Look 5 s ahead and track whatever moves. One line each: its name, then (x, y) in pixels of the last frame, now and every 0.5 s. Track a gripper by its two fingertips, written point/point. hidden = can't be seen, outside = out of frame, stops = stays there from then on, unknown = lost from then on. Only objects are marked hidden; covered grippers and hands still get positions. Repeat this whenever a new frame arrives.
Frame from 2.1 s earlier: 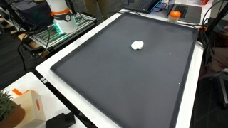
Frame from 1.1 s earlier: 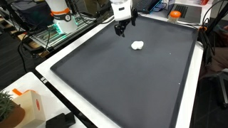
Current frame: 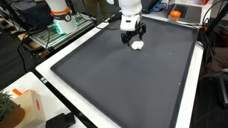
white dough lump: (137, 45) (138, 46) (141, 49) (142, 50) (143, 50) (143, 52) stops
gripper: (129, 45)/(140, 39) (133, 48)/(140, 44) (137, 48)/(139, 47) (142, 49)/(143, 48) (139, 52)/(141, 50) (137, 55)/(142, 49) (138, 50)/(145, 42) (126, 17)/(133, 12) (135, 2)/outside (139, 6)/(147, 3) (142, 29)/(149, 25)

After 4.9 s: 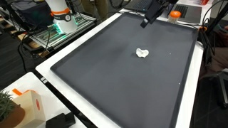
gripper: (142, 26)/(150, 23) (141, 35)/(148, 31) (145, 34)/(155, 30) (153, 40)/(163, 35) (152, 44)/(159, 38) (150, 46)/(158, 40) (150, 50)/(157, 44) (150, 54)/(157, 47) (147, 56)/(154, 50) (146, 56)/(153, 49) (146, 51)/(153, 45)

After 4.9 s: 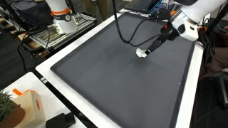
gripper: (146, 53)/(153, 47) (146, 43)/(155, 37) (150, 44)/(162, 38) (145, 40)/(158, 35) (146, 42)/(160, 36) (141, 56)/(155, 50) (132, 53)/(146, 47) (137, 52)/(152, 44) (134, 46)/(148, 38) (133, 41)/(147, 32) (133, 43)/(147, 34)

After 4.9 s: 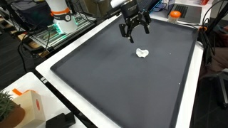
gripper: (133, 42)/(147, 33) (134, 45)/(148, 36) (136, 43)/(149, 36) (137, 43)/(149, 36) (135, 44)/(148, 37) (131, 47)/(145, 41) (135, 47)/(149, 40) (137, 48)/(150, 41) (137, 47)/(151, 40) (138, 48)/(152, 40) (137, 45)/(152, 36)

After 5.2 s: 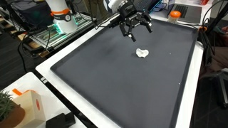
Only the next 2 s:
gripper: (136, 41)/(151, 32) (134, 28)/(147, 18) (125, 44)/(135, 34) (128, 31)/(136, 22) (127, 36)/(137, 28)

